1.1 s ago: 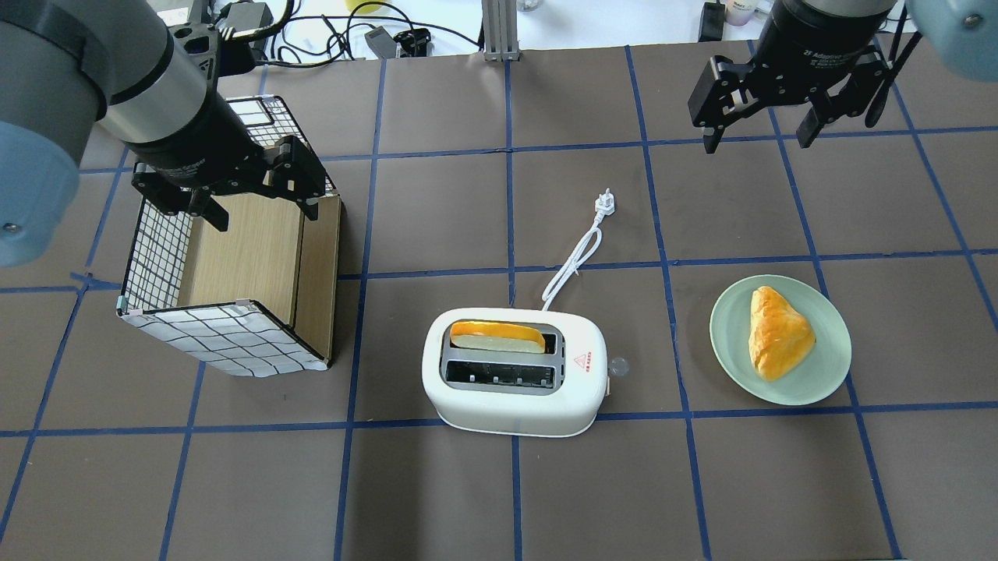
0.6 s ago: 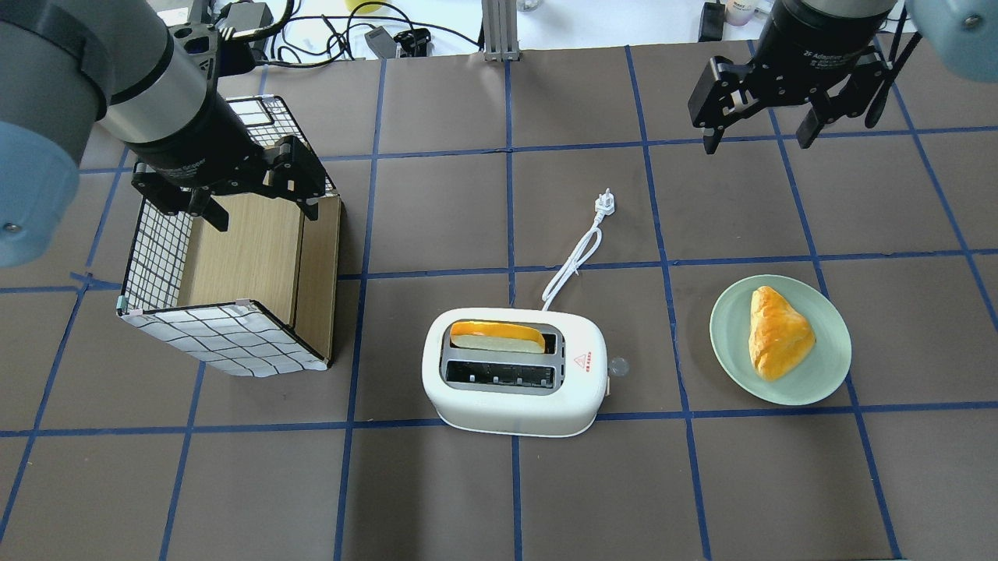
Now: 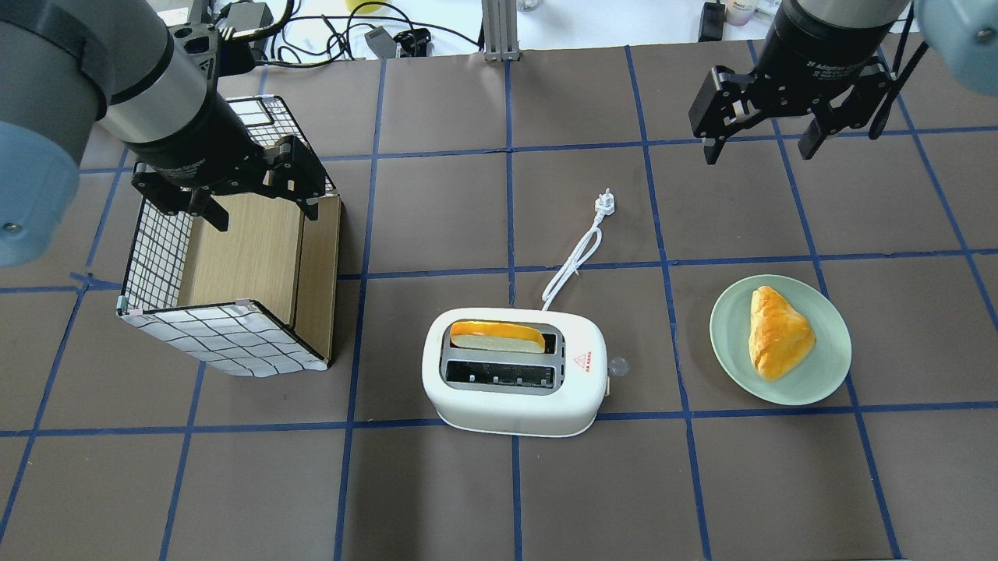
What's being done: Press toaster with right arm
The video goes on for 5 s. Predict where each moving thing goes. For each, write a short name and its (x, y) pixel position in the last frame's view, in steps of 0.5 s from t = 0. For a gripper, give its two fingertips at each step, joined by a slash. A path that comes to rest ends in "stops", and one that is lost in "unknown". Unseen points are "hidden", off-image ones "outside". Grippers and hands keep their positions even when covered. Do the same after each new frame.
robot's right gripper: (711, 159)/(799, 155) (721, 237)/(801, 242) (718, 318)/(733, 321) (654, 355)/(654, 355) (616, 360)/(616, 360) (611, 356)/(611, 356) (615, 360)/(616, 360) (614, 366)/(614, 366) (613, 369)/(613, 369) (619, 370)/(619, 371) (624, 374)/(624, 374)

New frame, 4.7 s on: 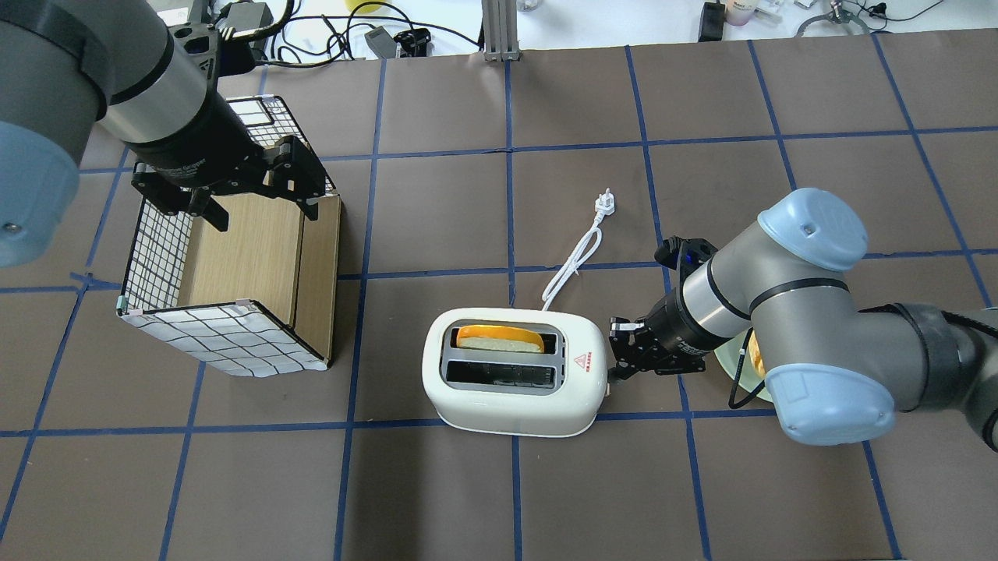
robot's right gripper: (621, 371)/(621, 372) (629, 377)/(629, 377) (657, 377)/(657, 377) (698, 331)/(698, 331) (712, 222)/(725, 222) (701, 141)/(777, 136) (700, 96)/(783, 87) (716, 126)/(801, 115) (735, 139)/(828, 133) (738, 128)/(834, 124) (729, 134)/(822, 131)

